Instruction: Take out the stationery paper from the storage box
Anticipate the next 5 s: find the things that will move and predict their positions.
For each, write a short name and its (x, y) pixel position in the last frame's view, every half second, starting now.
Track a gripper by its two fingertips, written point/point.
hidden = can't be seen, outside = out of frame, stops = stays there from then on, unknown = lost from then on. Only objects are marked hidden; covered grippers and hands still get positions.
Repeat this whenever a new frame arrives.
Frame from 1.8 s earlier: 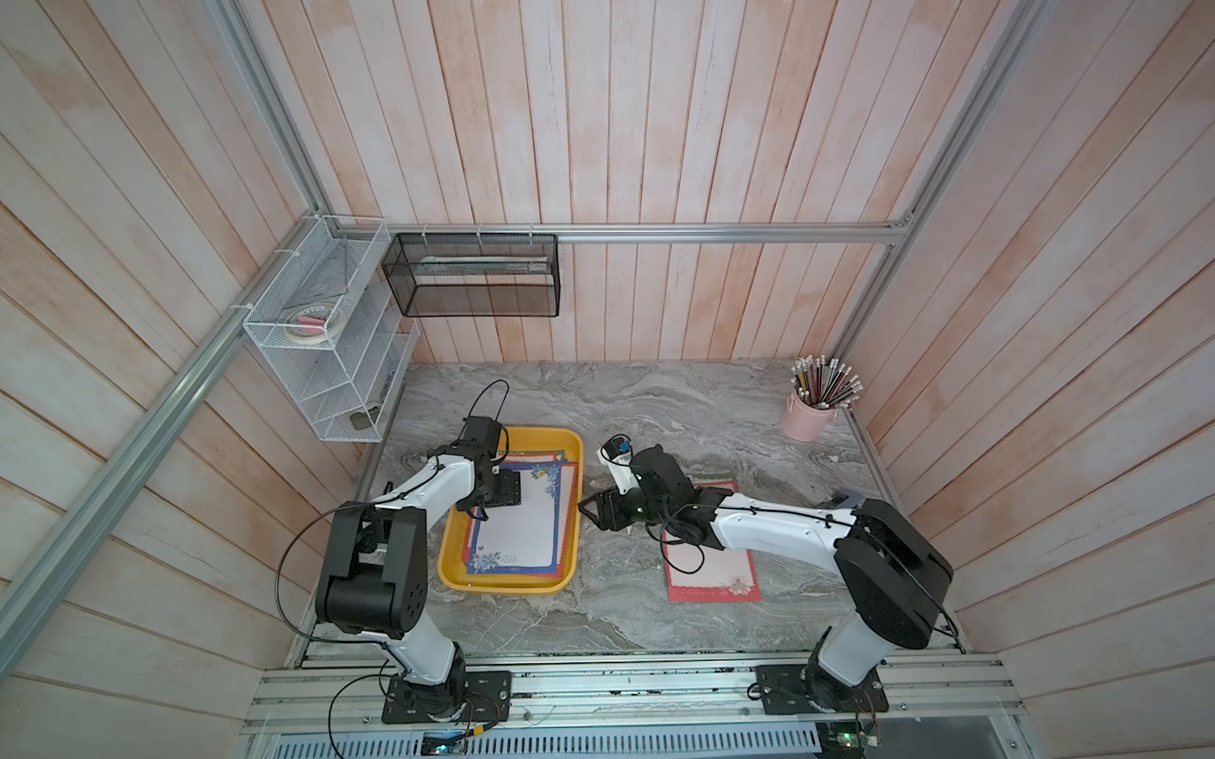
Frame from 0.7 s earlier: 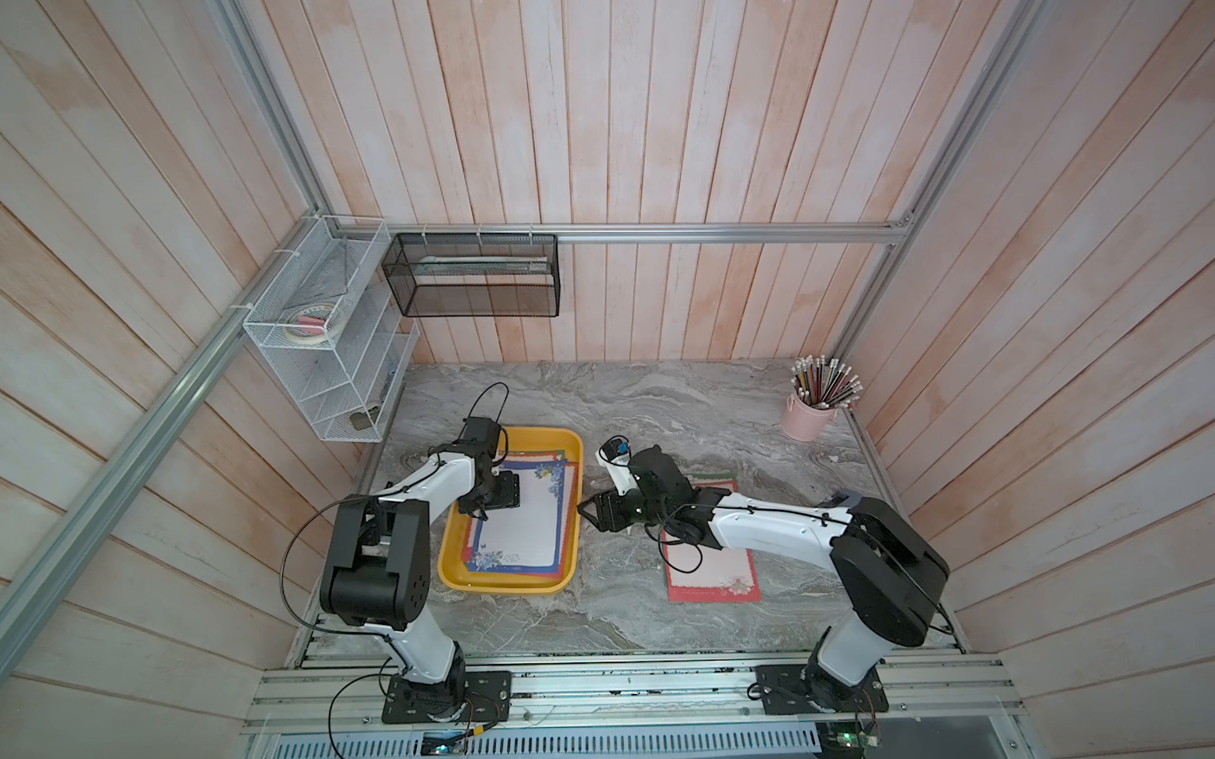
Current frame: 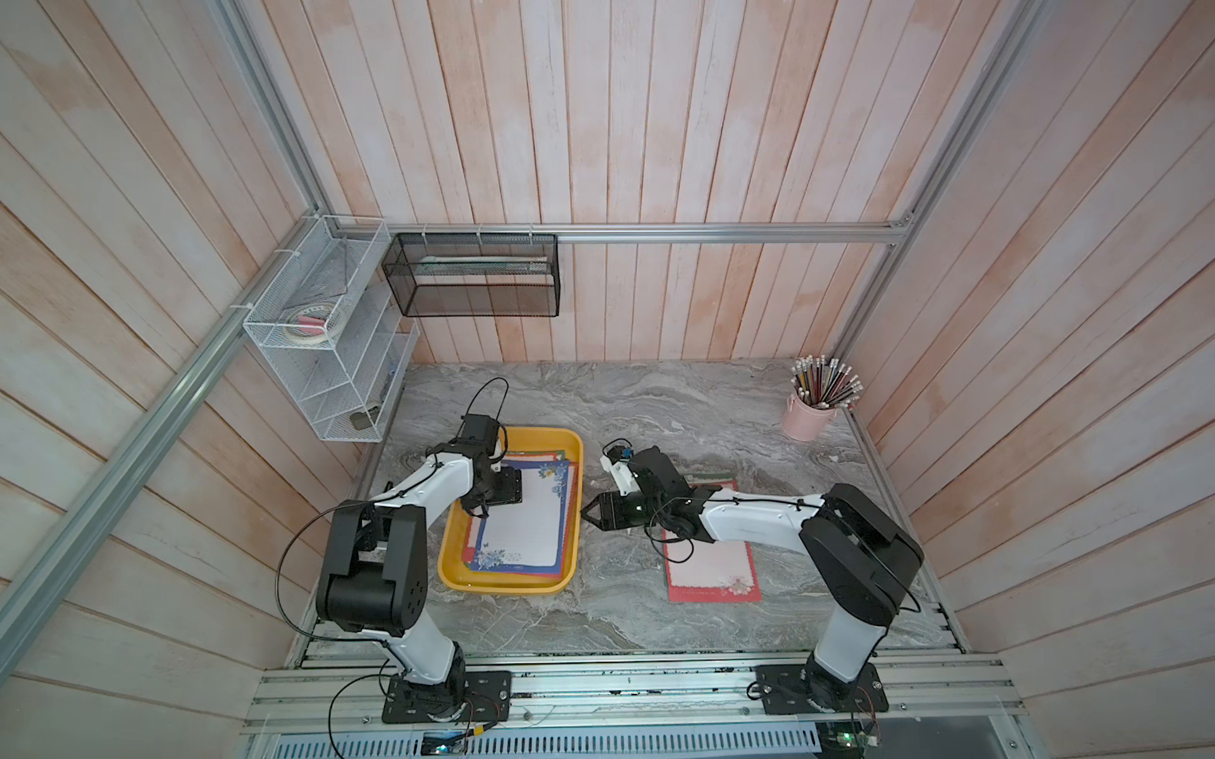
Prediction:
robot's left gripper: (486, 499)/(519, 495) (483, 504)/(516, 500) (492, 504)/(519, 499) (501, 499)/(524, 495) (493, 499)/(519, 495) (496, 502)/(521, 498) (501, 502)/(523, 498) (513, 500)/(530, 496) (511, 499)/(526, 495) (499, 500)/(515, 497) (486, 497)/(507, 493)

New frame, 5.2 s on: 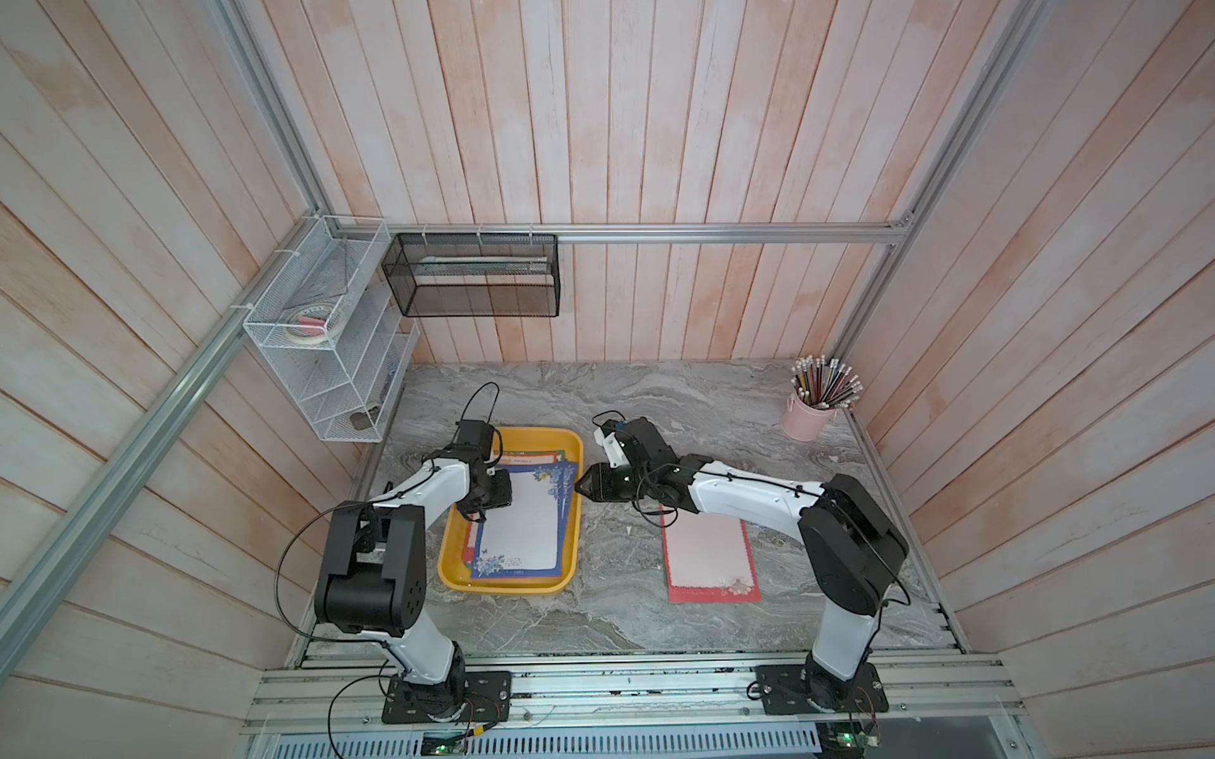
yellow storage box: (513, 510) (513, 510) (513, 510) (521, 508) (529, 505) stops
blue-bordered stationery paper: (518, 520) (518, 520) (518, 520) (530, 522) (541, 524) (552, 526) (545, 523) stops
red-bordered stationery paper: (518, 516) (518, 516) (518, 516) (528, 516) (537, 516) (547, 516) stops
robot's left gripper: (487, 502)/(507, 498) (479, 504)/(503, 499) (479, 504)/(504, 499) (492, 502)/(510, 498) (517, 496)/(529, 492) (534, 500)/(540, 498) (533, 509)/(547, 506) (530, 508)/(545, 505) (530, 508)/(545, 505) (530, 508)/(545, 505) (516, 486)/(542, 484)
robot's right gripper: (575, 487)/(588, 488) (572, 484)/(580, 484) (560, 487)/(573, 487) (561, 485)/(574, 486) (575, 482)/(587, 484) (581, 481)/(593, 484) (582, 480)/(594, 483) (578, 467)/(592, 469) (552, 450)/(569, 451) (542, 464)/(552, 465) (543, 463)/(543, 463)

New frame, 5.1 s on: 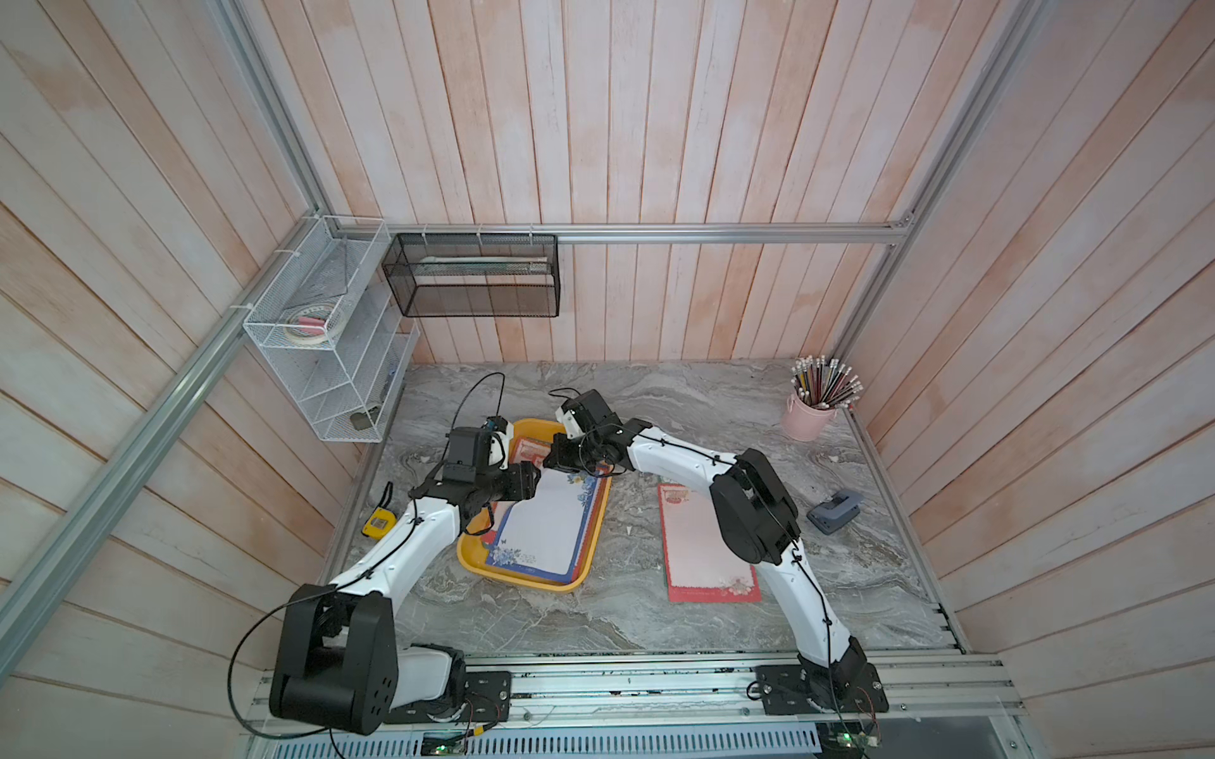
blue-bordered stationery paper: (541, 524) (542, 524) (543, 524) (546, 510) (554, 468) (562, 426) (605, 419) (615, 422) (620, 422) (666, 452) (700, 513)
robot's left gripper: (510, 475)/(540, 474) (517, 492)/(539, 492) (524, 493)/(539, 494) (525, 496)/(536, 498) (526, 480)/(527, 480) (543, 420)/(543, 420) (578, 407)/(578, 407) (580, 410)/(580, 411) (576, 404)/(581, 422) (535, 373)/(569, 408) (523, 372)/(563, 395)
robot's right gripper: (543, 464)/(543, 464) (541, 466)/(541, 466) (544, 471)/(544, 471) (542, 464)/(543, 464) (541, 432)/(555, 437) (633, 379)/(652, 365) (683, 414)/(701, 375) (656, 434)/(657, 405) (642, 428)/(642, 428) (688, 435)/(688, 435) (711, 508)/(711, 508)

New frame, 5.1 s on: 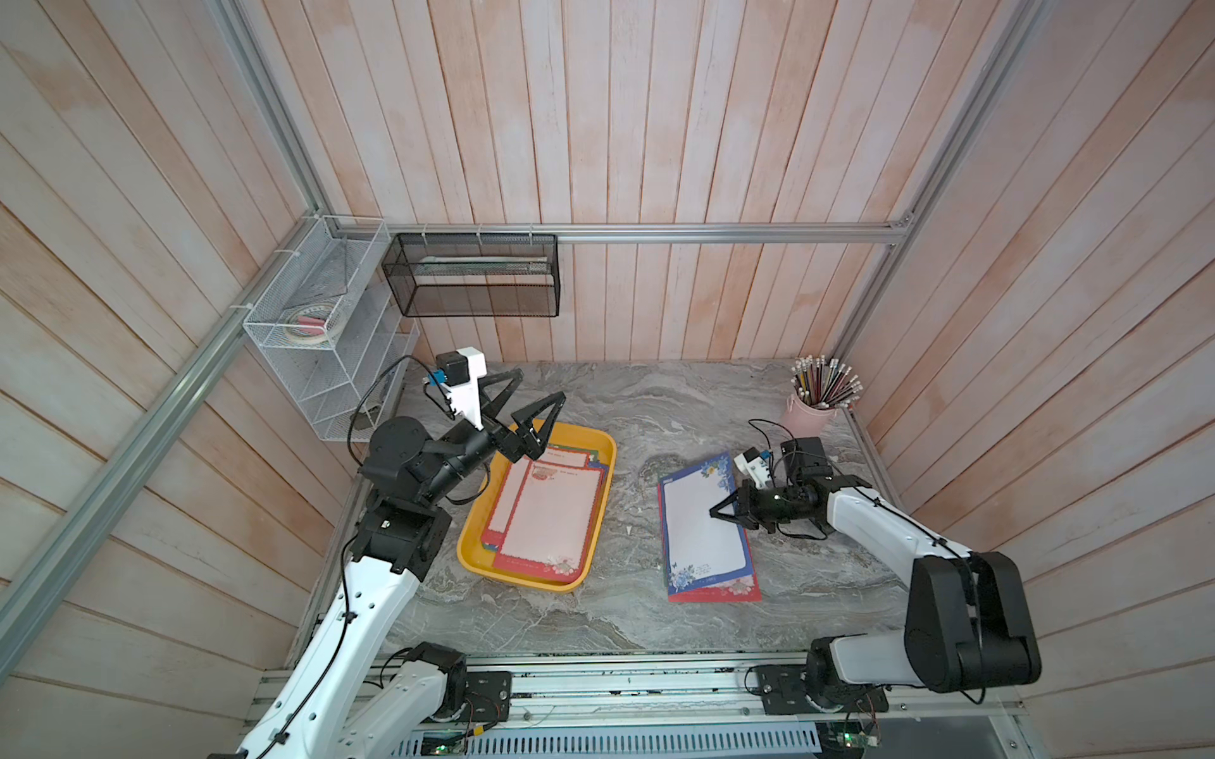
blue-bordered stationery paper: (702, 524) (704, 539) (704, 545) stops
robot's left gripper: (522, 373)/(562, 395) (519, 379)/(560, 399) (518, 382)/(559, 399) (516, 386)/(558, 403) (480, 408)/(521, 404) (495, 448)/(526, 446) (504, 475)/(531, 471) (509, 480)/(536, 476) (503, 489)/(531, 485) (504, 497)/(532, 493) (514, 498)/(539, 493)
robot's right gripper: (712, 513)/(713, 513) (718, 529)/(722, 532) (723, 544)/(723, 544) (722, 541)/(735, 551) (749, 492)/(775, 505) (630, 491)/(641, 493) (603, 497)/(613, 501) (600, 487)/(601, 488) stops

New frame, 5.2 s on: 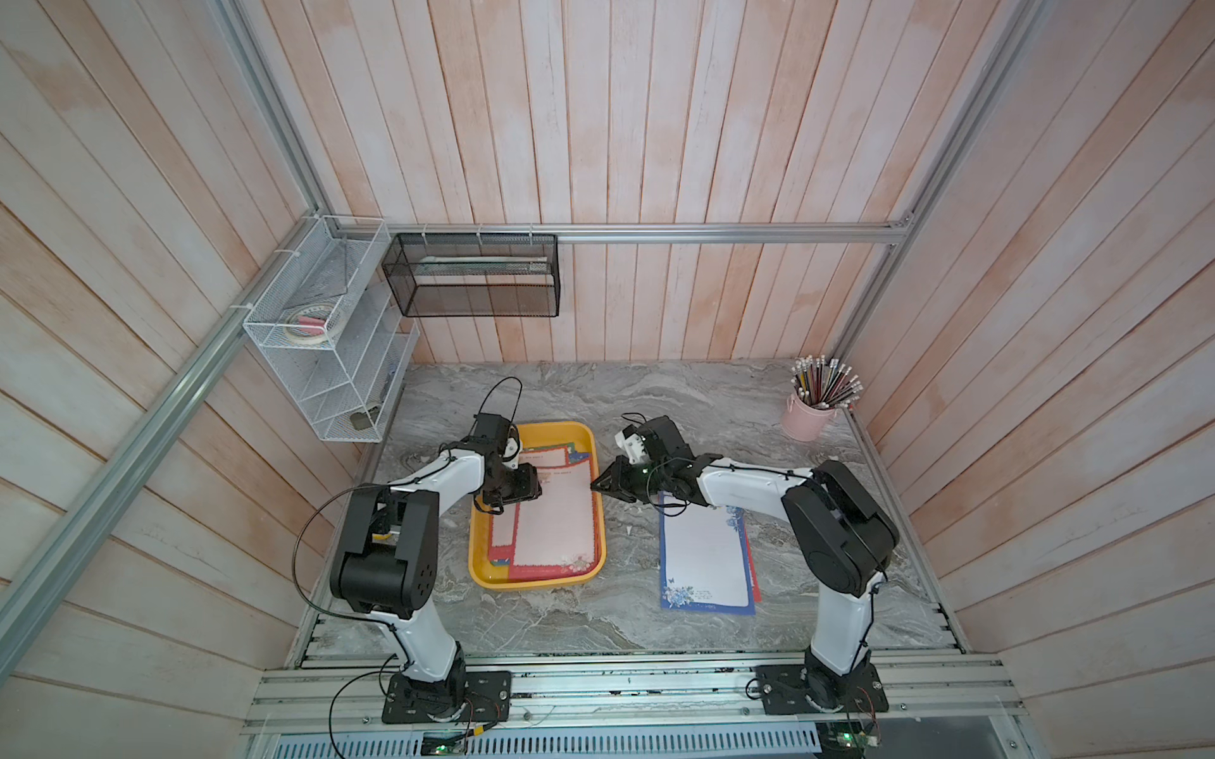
red-bordered stationery paper: (552, 520) (552, 519) (552, 518) (551, 518) (552, 516) (546, 485) (536, 416) (565, 417) (576, 427) stops
robot's left gripper: (519, 497)/(542, 492) (527, 486)/(546, 481) (530, 489)/(549, 485) (530, 498)/(548, 494) (534, 498)/(537, 498) (531, 461)/(531, 461) (520, 403)/(521, 403) (528, 415)/(528, 416) (537, 422)/(537, 424) stops
robot's right gripper: (591, 487)/(596, 489) (590, 488)/(596, 491) (589, 490)/(594, 493) (586, 492)/(592, 494) (583, 489)/(592, 494) (586, 472)/(603, 477) (621, 414)/(639, 410) (678, 445)/(701, 401) (662, 469)/(673, 406) (630, 456)/(633, 409) (628, 437)/(628, 436)

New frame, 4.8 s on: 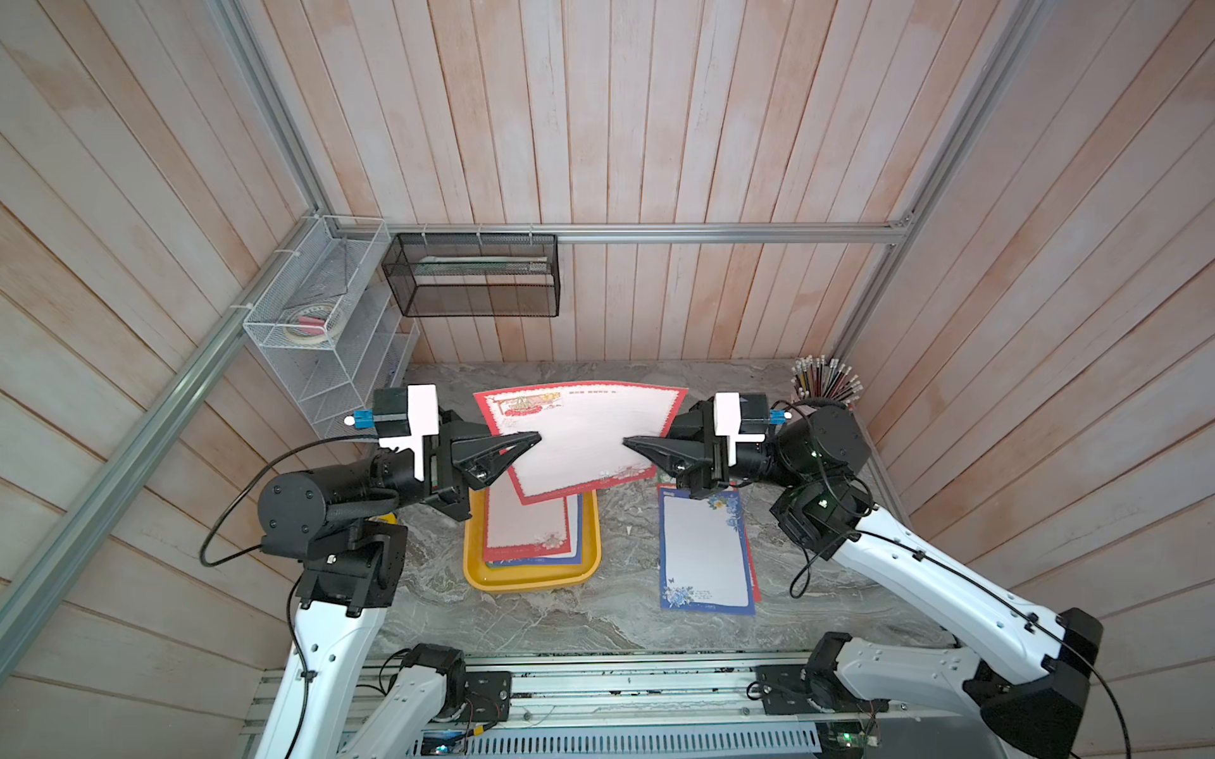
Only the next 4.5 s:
red-bordered stationery paper: (579, 436) (579, 433) (586, 436) (610, 434) (681, 435) (683, 521) (688, 553) stops
robot's left gripper: (539, 431)/(539, 432) (541, 431)/(541, 433) (536, 394)/(550, 468) (482, 361)/(531, 429) (508, 367)/(554, 414) (510, 380)/(555, 419) (508, 380)/(554, 419) (510, 380)/(556, 419) (507, 380)/(554, 416) (498, 366)/(547, 388)
robot's right gripper: (626, 440)/(626, 430) (626, 437)/(626, 436) (623, 435)/(623, 434) (648, 415)/(648, 415) (718, 429)/(718, 429) (704, 525)/(704, 525) (710, 548)/(712, 550) (712, 549)/(718, 558) (726, 530)/(741, 546) (742, 495)/(759, 509)

